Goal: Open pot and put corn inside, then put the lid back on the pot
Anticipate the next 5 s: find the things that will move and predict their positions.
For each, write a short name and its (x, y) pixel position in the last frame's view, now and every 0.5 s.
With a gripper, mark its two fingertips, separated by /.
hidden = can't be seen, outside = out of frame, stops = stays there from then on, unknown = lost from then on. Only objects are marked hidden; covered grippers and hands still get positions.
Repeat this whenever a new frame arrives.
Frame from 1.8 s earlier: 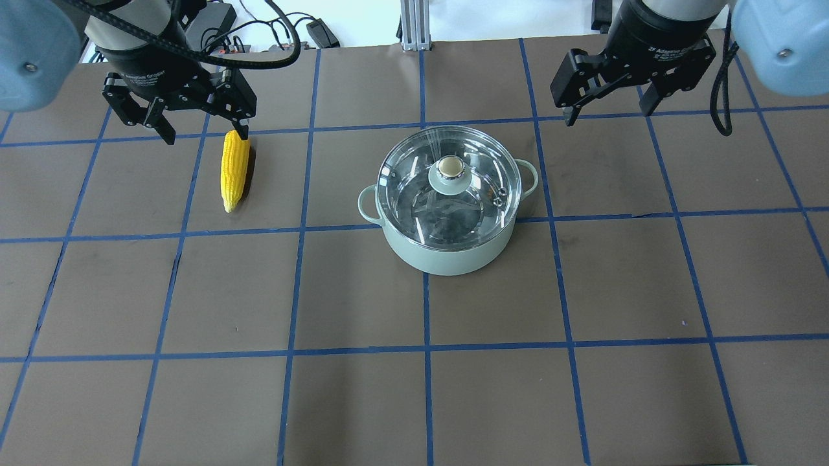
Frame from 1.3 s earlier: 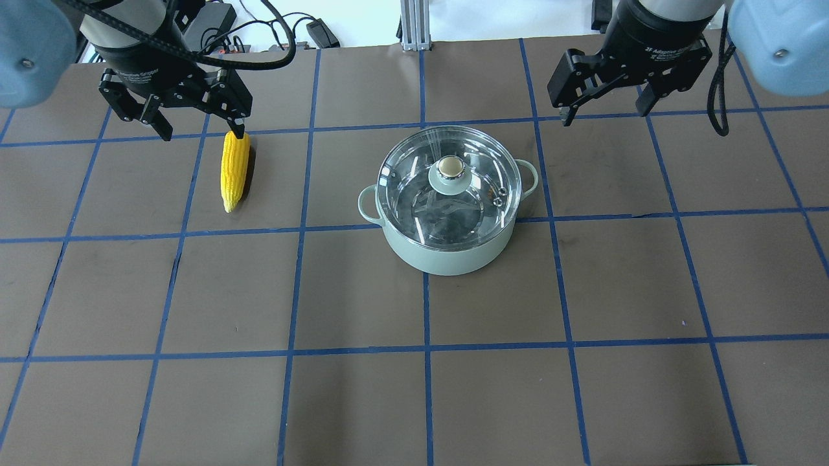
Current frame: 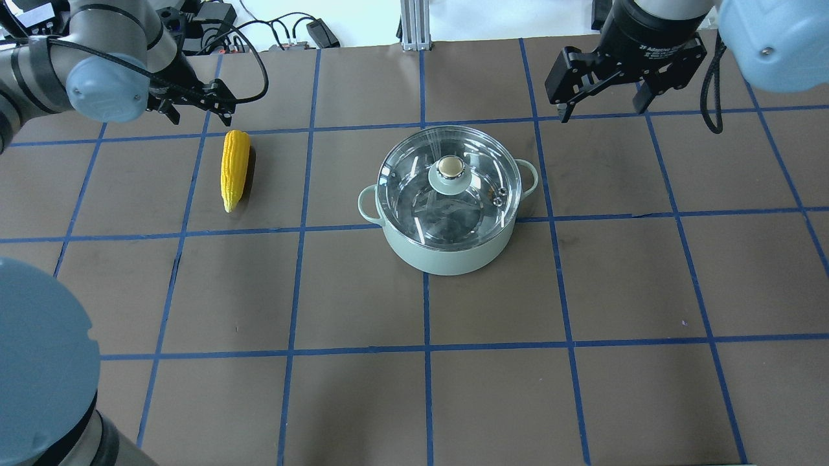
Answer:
yellow corn cob: (234, 171) (234, 171) (234, 171) (231, 170) (226, 167) (206, 158) (210, 152) (255, 156) (314, 165) (372, 174) (409, 188)
glass pot lid with knob: (448, 188) (448, 188) (448, 188) (448, 188) (448, 188) (448, 188) (448, 188) (491, 177) (554, 162) (616, 146) (634, 143)
robot's left gripper: (182, 122)/(229, 123) (202, 144)/(245, 145) (212, 157)/(253, 158) (225, 167)/(254, 167) (227, 163)/(241, 163) (203, 152)/(220, 151) (204, 144)/(221, 142) (244, 139)/(261, 137) (285, 138)/(303, 137) (364, 155)/(382, 153) (407, 166)/(425, 165)
robot's right gripper: (561, 118)/(628, 110) (497, 111)/(559, 107) (425, 142)/(482, 141) (423, 167)/(477, 168) (420, 169)/(473, 169) (421, 174)/(473, 173) (436, 175)/(464, 174) (439, 160)/(468, 160) (535, 117)/(568, 115) (614, 121)/(648, 118) (621, 123)/(656, 119)

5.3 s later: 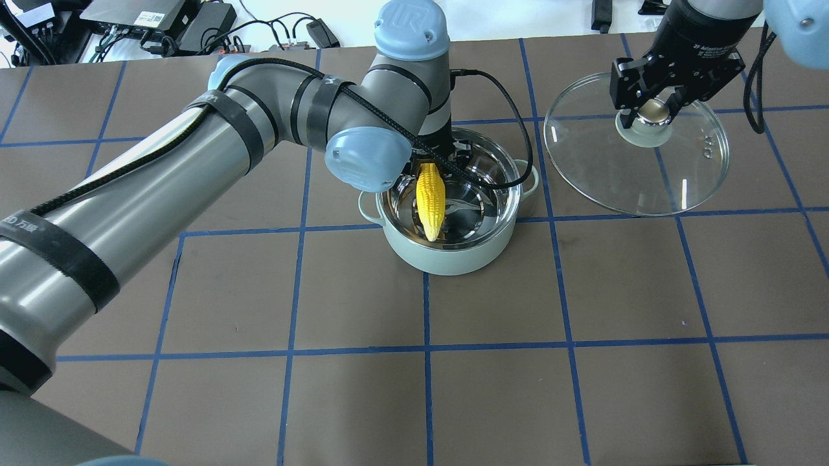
yellow corn cob: (430, 199) (443, 204) stops
glass pot lid with knob: (636, 144) (639, 145) (595, 148) (551, 151) (509, 155) (483, 168) (457, 180) (450, 183) stops
robot's left gripper: (423, 182)/(441, 181) (436, 189)/(453, 188) (413, 187)/(459, 187) (372, 150)/(428, 152) (236, 117)/(295, 112) (179, 100)/(243, 96) (177, 100)/(242, 97) (182, 110)/(246, 107) (184, 115)/(247, 111) stops
robot's right gripper: (622, 124)/(657, 120) (625, 125)/(660, 122) (625, 126)/(660, 122) (606, 126)/(640, 122) (492, 138)/(524, 134) (446, 155)/(476, 152) (441, 168)/(469, 165) (436, 169)/(465, 166) stops

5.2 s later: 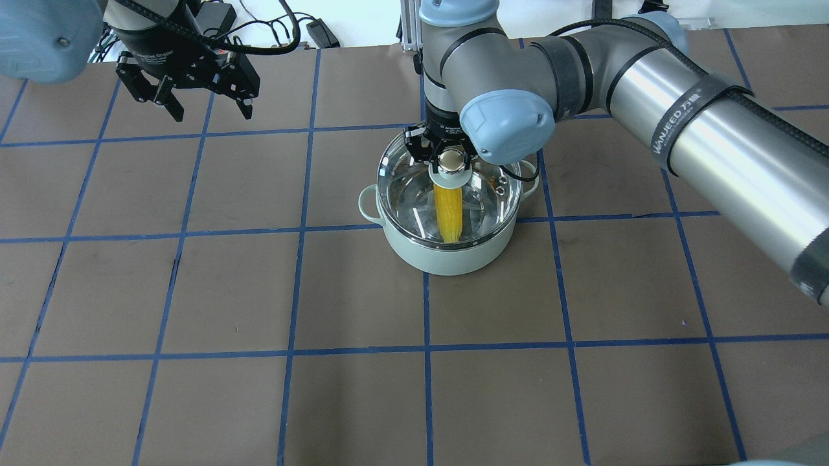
robot's right gripper: (434, 170)/(462, 167) (437, 176)/(465, 172) (436, 176)/(464, 173) (436, 176)/(463, 173) (425, 164)/(478, 157) (500, 113)/(563, 107) (567, 116)/(636, 105) stops

